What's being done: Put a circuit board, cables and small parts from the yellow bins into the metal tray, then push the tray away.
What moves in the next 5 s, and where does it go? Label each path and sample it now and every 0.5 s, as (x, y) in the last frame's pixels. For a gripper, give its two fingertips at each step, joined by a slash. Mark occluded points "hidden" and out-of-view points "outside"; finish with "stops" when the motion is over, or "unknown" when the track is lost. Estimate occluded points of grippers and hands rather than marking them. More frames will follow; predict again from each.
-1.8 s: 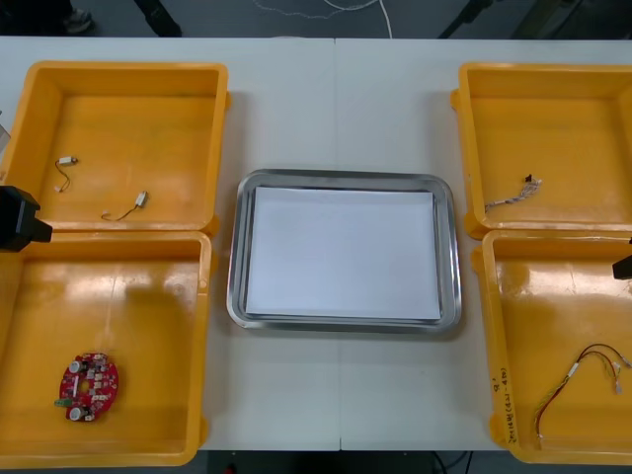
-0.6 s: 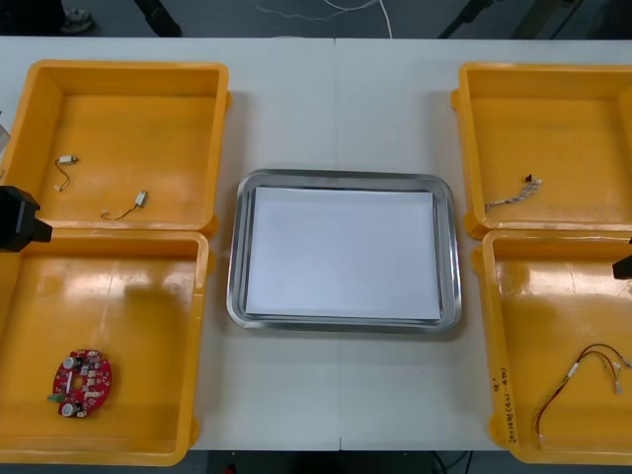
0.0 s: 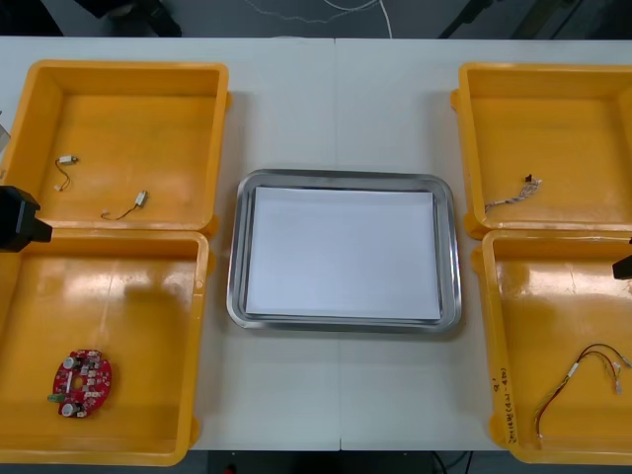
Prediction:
robot's left gripper: (49, 236)/(9, 235) (49, 236)/(9, 235) (49, 236)/(9, 235) (49, 236)/(9, 235) (49, 236)/(9, 235) (49, 236)/(9, 235) (49, 236)/(9, 235) (48, 257)/(10, 257) (46, 304)/(7, 303) (56, 332)/(18, 332) (63, 338)/(28, 340)
robot's right gripper: (615, 274)/outside (615, 274)/outside (615, 274)/outside (615, 274)/outside (615, 274)/outside (615, 274)/outside (615, 274)/outside (615, 274)/outside (617, 260)/outside (623, 285)/outside (626, 317)/outside

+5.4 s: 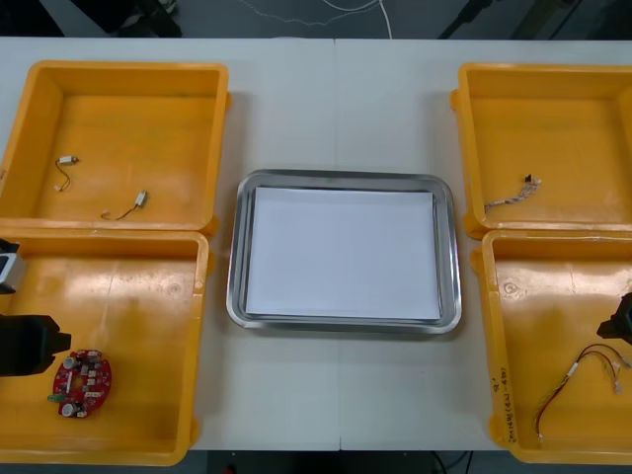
red round circuit board: (82, 383) (82, 383) (82, 383) (81, 383) (79, 384) (80, 381) (82, 355) (95, 341) (99, 337) stops
red, black and yellow cable: (581, 380) (581, 380) (581, 380) (581, 380) (580, 380) (579, 378) (590, 367) (626, 340) (622, 355) hidden (615, 272)
robot's left gripper: (69, 343)/(34, 344) (80, 344)/(46, 347) (83, 356)/(51, 359) (90, 360)/(58, 362) (79, 361)/(68, 362) (79, 358)/(69, 359) (83, 332)/(72, 333) (97, 317)/(87, 318) (100, 315)/(88, 315) (104, 313)/(73, 313) (83, 297)/(50, 297)
robot's right gripper: (601, 333)/outside (578, 354)/(610, 379) (557, 353)/(588, 375) (558, 355)/(588, 377) (552, 362)/(581, 384) (564, 372)/(565, 372) (582, 365)/(583, 366) (624, 331)/(626, 332) outside outside (618, 227)/(619, 227)

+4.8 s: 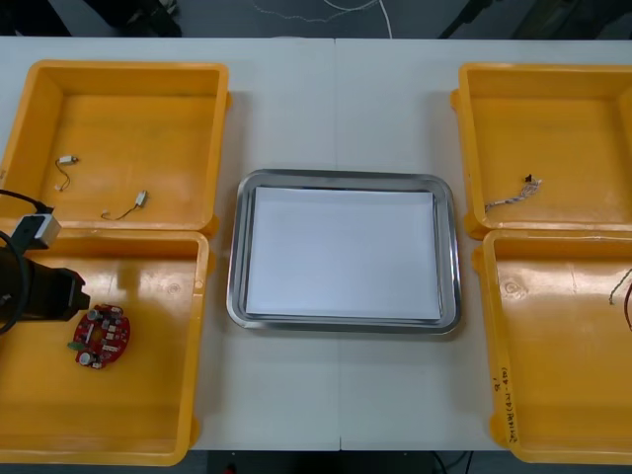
red, black and yellow cable: (627, 286) (598, 251) (564, 239) (542, 241) (543, 239) (545, 237) (546, 237) (548, 239) (551, 241) stops
robot's left gripper: (88, 304)/(55, 305) (83, 291)/(49, 290) (73, 289)/(39, 284) (64, 298)/(40, 277) (60, 308)/(44, 278) (54, 321)/(48, 286) (50, 327)/(53, 290) (54, 330)/(57, 294) (61, 351)/(65, 316) (73, 356)/(78, 321) (77, 358)/(83, 325)
robot's right gripper: outside (593, 217)/(594, 217) (557, 226)/(558, 225) (512, 232)/(513, 231) (525, 226)/(526, 225) (531, 229)/(532, 228) (531, 229)/(532, 228) (533, 230)/(534, 230) (537, 234)/(538, 233) stops

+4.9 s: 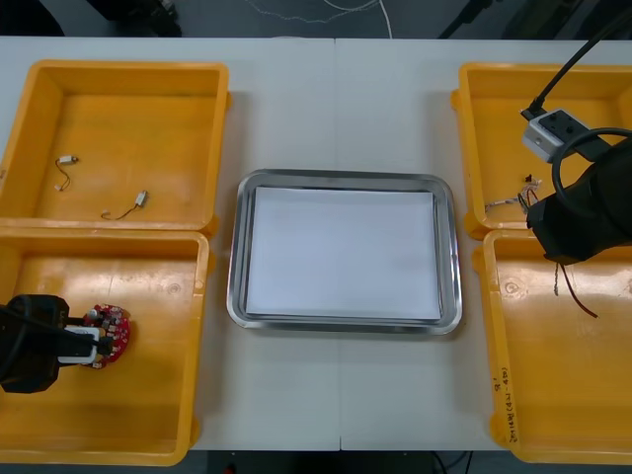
red round circuit board: (101, 337) (102, 336) (103, 330) (100, 326) (91, 305) (91, 296) (97, 289) (162, 271) (226, 253) (267, 247) (284, 258)
robot's left gripper: (77, 359)/(83, 325) (84, 360)/(89, 327) (86, 346)/(87, 341) (84, 344)/(85, 339) (66, 321)/(67, 315) (64, 313)/(64, 307) (72, 307)/(72, 300) (156, 287)/(154, 281) (210, 271)/(209, 265) (252, 264)/(251, 259) (274, 276)/(272, 271)

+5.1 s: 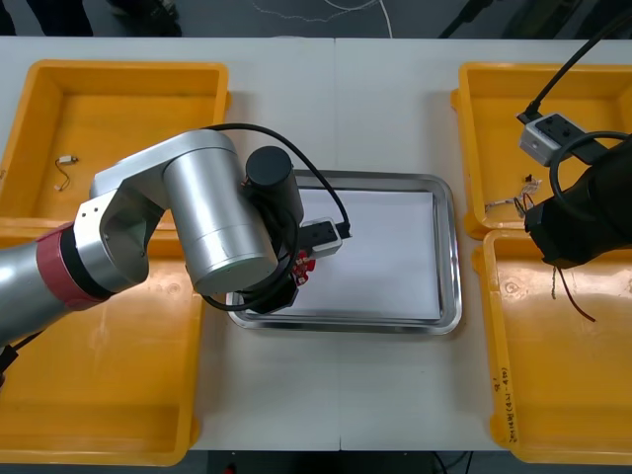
red round circuit board: (285, 260) (288, 267) (290, 275) stops
red, black and yellow cable: (551, 248) (551, 248) (550, 249) (550, 249) (546, 249) (515, 250) (451, 248) (404, 253) (391, 268) (385, 281) (384, 285)
robot's left gripper: (274, 278)/(272, 273) (275, 286)/(274, 282) (280, 292)/(278, 288) (284, 302)/(275, 279) (286, 300)/(273, 272) (272, 271)/(256, 245) (248, 247)/(228, 221) (199, 203)/(174, 180) (158, 191)/(129, 174) (137, 180)/(106, 169) (130, 184)/(100, 175)
robot's right gripper: (536, 239)/(538, 238) (536, 239)/(537, 239) (536, 240)/(537, 239) (535, 240)/(536, 240) (533, 241)/(534, 240) (496, 240)/(497, 240) (426, 239)/(426, 239) (391, 249)/(391, 248) (383, 266)/(383, 265) (373, 291)/(373, 290) (370, 293)/(370, 292)

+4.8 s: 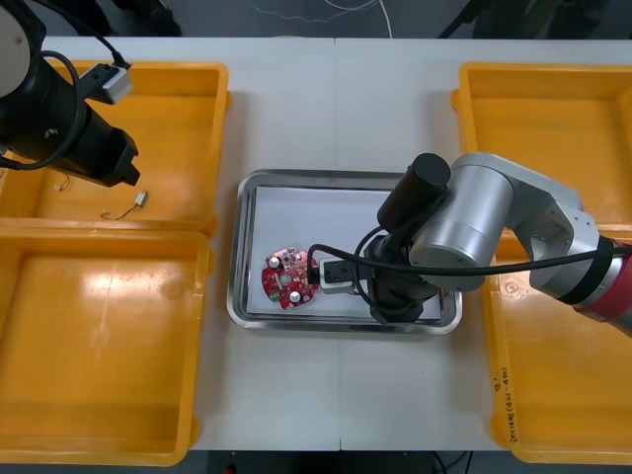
robot's left gripper: (134, 179)/(103, 170) (123, 185)/(97, 169) (115, 176)/(88, 164) (102, 174)/(74, 166) (88, 175)/(59, 168) (84, 180)/(55, 174) (81, 181)/(52, 177) (86, 187)/(58, 182) (75, 184)/(74, 184) (76, 184)/(76, 184) (84, 167)/(84, 167)
robot's right gripper: (372, 295)/(372, 294) (367, 294)/(366, 288) (366, 302)/(364, 272) (373, 258)/(376, 228) (401, 217)/(413, 191) (462, 164)/(486, 147) (484, 149)/(511, 140) (497, 152)/(523, 144) (525, 149)/(552, 142) (534, 149)/(561, 144) (542, 159)/(570, 155)

